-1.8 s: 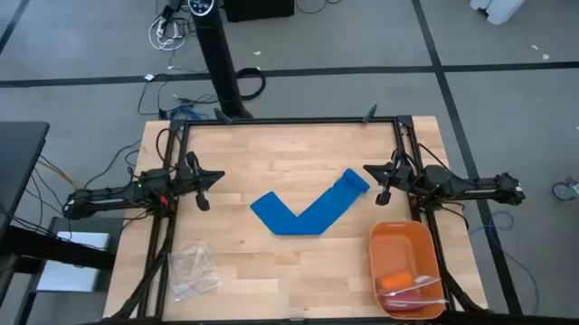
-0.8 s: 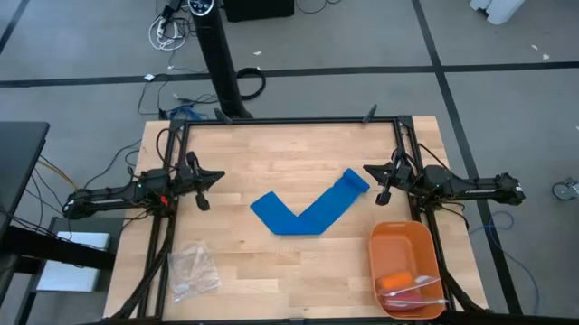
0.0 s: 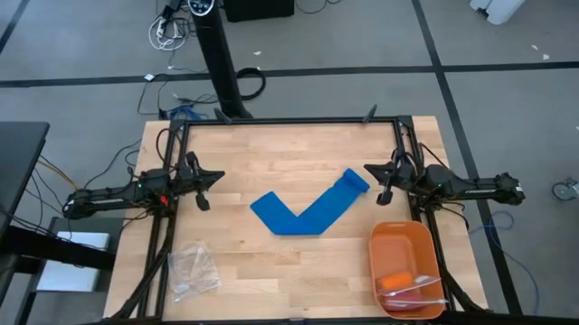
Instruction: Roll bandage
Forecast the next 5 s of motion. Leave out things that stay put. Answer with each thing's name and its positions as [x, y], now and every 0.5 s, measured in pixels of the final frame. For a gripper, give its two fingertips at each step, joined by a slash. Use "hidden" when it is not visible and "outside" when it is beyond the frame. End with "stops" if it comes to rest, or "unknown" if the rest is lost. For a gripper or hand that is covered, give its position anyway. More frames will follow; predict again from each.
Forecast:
blue bandage: [314, 209] [314, 209] [314, 209] [314, 209] [314, 209] [314, 209] [314, 209] [314, 209] [315, 210] [316, 210] [310, 221]
robot's right gripper: [364, 166]/[364, 165] [369, 165]/[369, 164] [353, 184]/[353, 182] [341, 177]/[341, 177] [305, 191]/[305, 187] [279, 197]/[280, 192] [274, 197]/[276, 191] [274, 199]/[276, 194] [273, 201]/[273, 201] [260, 232]/[260, 232] [264, 262]/[264, 262]

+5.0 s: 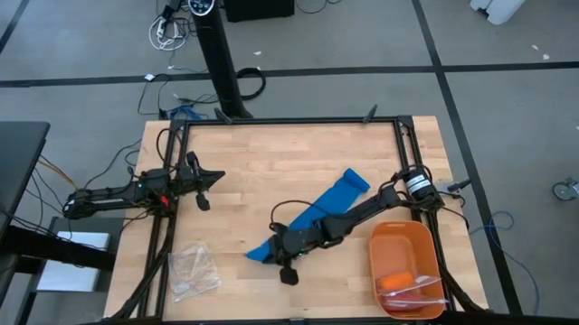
blue bandage: [310, 221] [307, 228] [307, 228] [307, 228] [307, 228] [307, 228] [307, 228] [307, 228] [303, 229] [297, 230] [292, 232]
robot's left gripper: [225, 174]/[225, 174] [225, 174]/[225, 174] [225, 174]/[225, 174] [225, 174]/[225, 174] [225, 174]/[225, 174] [225, 173]/[225, 174] [223, 170]/[223, 171] [227, 175]/[228, 181] [232, 175]/[233, 183] [235, 176]/[236, 182] [255, 170]/[256, 178]
robot's right gripper: [264, 262]/[264, 262] [266, 273]/[265, 267] [268, 271]/[268, 266] [294, 229]/[294, 229] [330, 208]/[330, 208] [350, 192]/[352, 190] [363, 181]/[369, 175] [359, 186]/[365, 180] [359, 189]/[363, 184] [349, 186]/[351, 184] [326, 183]/[326, 180]

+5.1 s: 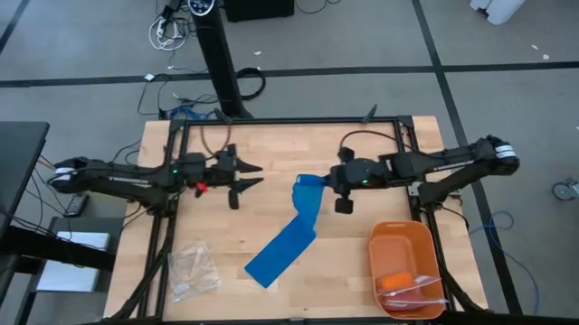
robot's left gripper: [264, 169]/[264, 179] [289, 179]/[289, 189] [289, 181]/[289, 193] [289, 177]/[290, 189] [291, 180]/[291, 192] [291, 176]/[292, 187] [291, 173]/[292, 184] [297, 175]/[298, 185] [290, 175]/[291, 185] [293, 173]/[294, 184] [294, 170]/[295, 179]

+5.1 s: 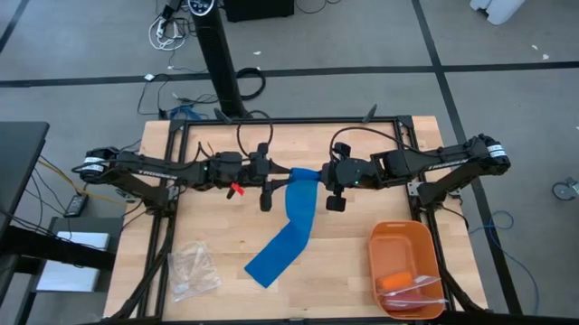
blue bandage: [289, 228] [288, 214] [288, 200] [287, 187] [285, 180] [284, 178] [282, 176] [282, 177] [279, 170] [277, 167] [278, 161]
robot's left gripper: [294, 172]/[295, 179] [298, 175]/[298, 179] [293, 154]/[294, 155] [276, 138]/[276, 139] [270, 138]/[270, 139] [267, 135]/[267, 136] [265, 131]/[265, 132] [265, 132]/[266, 133] [260, 124]/[261, 125] [263, 139]/[264, 140] [257, 154]/[257, 155]
robot's right gripper: [316, 178]/[316, 175] [316, 179]/[316, 175] [322, 174]/[325, 161] [316, 203]/[317, 189] [296, 242]/[295, 231] [288, 244]/[288, 235] [288, 246]/[288, 237] [290, 239]/[290, 238] [294, 229]/[294, 229] [302, 185]/[302, 185] [307, 155]/[307, 155]

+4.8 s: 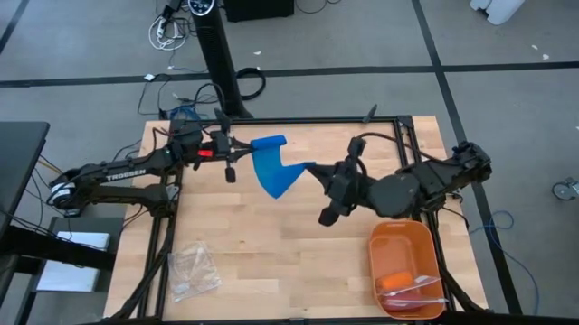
blue bandage: [275, 166] [282, 154] [291, 144] [287, 150] [279, 160] [275, 190] [267, 204] [264, 199] [261, 193] stops
robot's left gripper: [258, 148]/[258, 149] [254, 167]/[254, 168] [255, 188]/[255, 189] [254, 207]/[253, 208] [251, 231]/[250, 232] [247, 230]/[247, 231] [250, 208]/[249, 209] [242, 192]/[242, 193] [237, 186]/[237, 188] [234, 183]/[234, 185] [231, 180]/[231, 181]
robot's right gripper: [306, 165]/[306, 165] [311, 135]/[311, 135] [316, 98]/[316, 98] [323, 67]/[323, 67] [302, 81]/[302, 81] [300, 130]/[300, 129] [296, 153]/[301, 144] [321, 178]/[327, 167] [294, 223]/[295, 212] [283, 218]/[285, 204] [283, 219]/[284, 211]

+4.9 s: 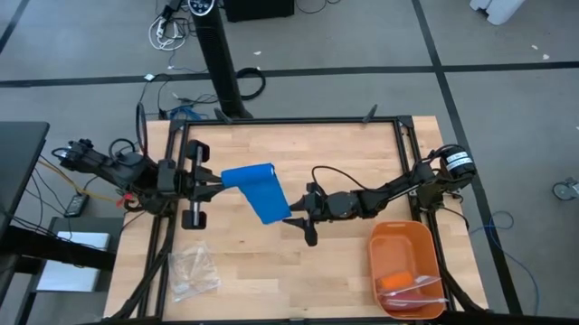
blue bandage: [260, 190] [261, 188] [259, 198] [260, 185] [262, 172] [263, 159] [265, 170] [267, 180] [267, 186] [268, 190] [271, 199]
robot's left gripper: [232, 181]/[232, 182] [232, 166]/[232, 168] [228, 153]/[229, 154] [217, 159]/[217, 160] [233, 180]/[233, 181] [244, 201]/[244, 202] [243, 217]/[243, 218] [248, 217]/[248, 218] [247, 214]/[247, 215] [247, 214]/[247, 215] [249, 218]/[249, 220]
robot's right gripper: [283, 220]/[284, 210] [287, 234]/[287, 233] [287, 262]/[286, 262] [281, 249]/[281, 249] [272, 191]/[272, 191] [272, 122]/[272, 122] [273, 115]/[273, 115] [274, 148]/[275, 144] [270, 158]/[274, 144] [274, 170]/[279, 161] [281, 183]/[288, 180]

